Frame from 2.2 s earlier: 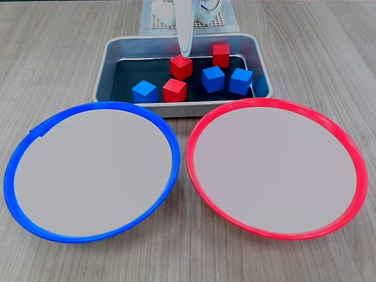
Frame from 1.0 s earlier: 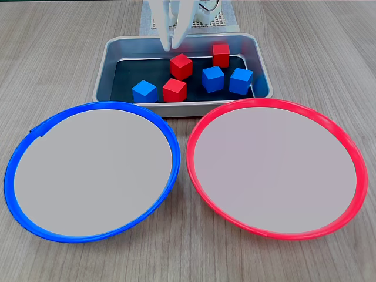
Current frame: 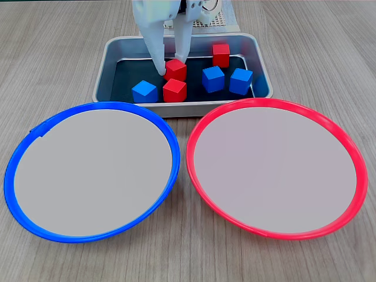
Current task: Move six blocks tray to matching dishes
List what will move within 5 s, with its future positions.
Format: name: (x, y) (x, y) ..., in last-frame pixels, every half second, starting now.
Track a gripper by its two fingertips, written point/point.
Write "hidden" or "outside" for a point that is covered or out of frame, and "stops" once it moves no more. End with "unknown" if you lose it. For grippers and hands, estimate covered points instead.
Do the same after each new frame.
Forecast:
red cube: (175, 71) (239, 46) (267, 161) (281, 190) stops
red cube: (175, 91) (175, 91) (175, 91) (175, 91) (182, 85) (218, 109) (260, 158) (266, 162) (270, 164) stops
blue cube: (145, 93) (145, 93) (145, 93) (145, 93) (145, 93) (145, 93) (145, 93) (145, 93) (143, 92) (134, 69) (110, 180)
white robot gripper: (162, 75)/(180, 63) (223, 51)/(256, 48) (206, 77)/(225, 75) (175, 63)/(199, 65) (168, 76)/(201, 82) (205, 95)/(239, 100) (219, 118)/(263, 125) (158, 92)/(194, 100) (126, 88)/(151, 95) (116, 70)/(139, 78) (91, 120)/(117, 129)

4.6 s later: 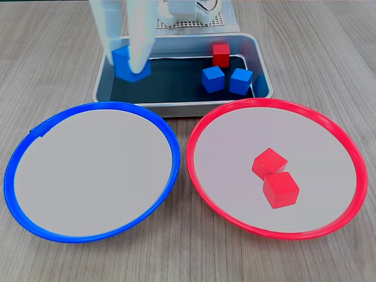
blue cube: (132, 63) (105, 210) (104, 198) (103, 192) (103, 192) (104, 192) (104, 194) stops
blue cube: (213, 79) (213, 79) (213, 79) (215, 79) (185, 64) (145, 70) (121, 121) (98, 172) stops
white robot gripper: (113, 65)/(136, 73) (86, 133)/(112, 143) (154, 94)/(183, 94) (199, 78)/(227, 70) (171, 69)/(199, 65) (154, 55)/(181, 56) (194, 59)/(211, 57) (233, 63)/(241, 58) (234, 58)/(244, 45) (226, 86)/(237, 73) (228, 82)/(239, 68)

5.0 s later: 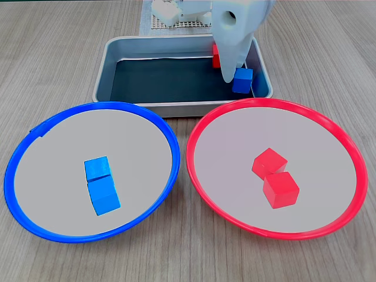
red cube: (221, 56) (221, 56) (221, 56) (221, 56) (221, 56) (221, 56) (221, 56) (217, 56) (221, 61) (232, 99) (244, 145)
blue cube: (98, 172) (98, 172) (98, 172) (98, 172) (83, 177) (81, 178) stops
blue cube: (243, 80) (204, 95) (165, 109) (126, 123) (119, 164) (118, 173) stops
white robot gripper: (228, 82)/(239, 68) (189, 97)/(207, 86) (149, 112)/(175, 104) (110, 126)/(143, 122) (144, 55)/(158, 54) (174, 42)/(192, 41) (203, 43)/(230, 42) (206, 53)/(229, 52) (207, 59)/(236, 59) outside outside

